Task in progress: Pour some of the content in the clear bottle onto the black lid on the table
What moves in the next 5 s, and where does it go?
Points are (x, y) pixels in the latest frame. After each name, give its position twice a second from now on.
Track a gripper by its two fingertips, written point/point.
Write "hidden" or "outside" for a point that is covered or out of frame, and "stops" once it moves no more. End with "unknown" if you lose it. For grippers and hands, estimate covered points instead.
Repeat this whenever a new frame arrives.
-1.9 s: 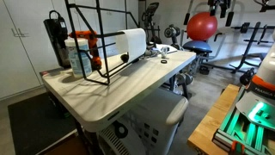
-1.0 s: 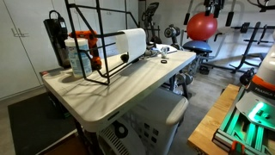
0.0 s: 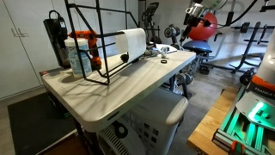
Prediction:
small clear bottle: (164, 53) (164, 53) (164, 53) (164, 53) (164, 53) (164, 53) (164, 53) (164, 53) (165, 53) (167, 51) (170, 47)
gripper: (182, 41)/(181, 42) (181, 42)/(180, 43) (176, 47)/(176, 48) (173, 52)/(173, 54) (167, 54)/(168, 55) (165, 55)/(167, 56) (165, 55)/(167, 56) (163, 54)/(166, 56) (163, 55)/(164, 56) (166, 54)/(168, 55) (168, 50)/(171, 51)

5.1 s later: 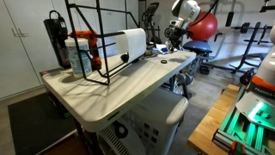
small clear bottle: (170, 46) (173, 46) (174, 46) (172, 47) (170, 49) (169, 51) stops

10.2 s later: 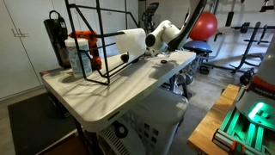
gripper: (167, 49)/(173, 50) (167, 52)/(172, 52) (166, 50)/(172, 51) (166, 51)/(171, 52) (166, 53)/(171, 55) (165, 53)/(170, 55) (166, 52)/(171, 53) (166, 54)/(171, 56) stops

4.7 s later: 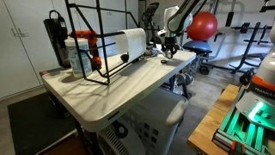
small clear bottle: (168, 54) (168, 53) (168, 52) (169, 51) (170, 48) (169, 46) (170, 46) (169, 47) (166, 48) (164, 49) (163, 51)
gripper: (166, 56)/(172, 58) (167, 56)/(172, 58) (166, 55)/(171, 57) (167, 53)/(171, 55) (169, 52)/(173, 53) (168, 49)/(171, 51) (168, 49)/(170, 51) (166, 51)/(169, 52) (164, 54)/(166, 56) (162, 52)/(164, 54) (161, 53)/(163, 55)

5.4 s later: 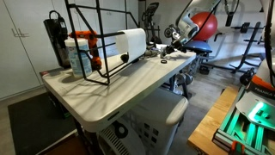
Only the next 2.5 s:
gripper: (161, 55)/(163, 56) (161, 55)/(163, 56) (162, 54)/(166, 56) (168, 47)/(173, 49) (175, 33)/(180, 34) (180, 27)/(184, 28)

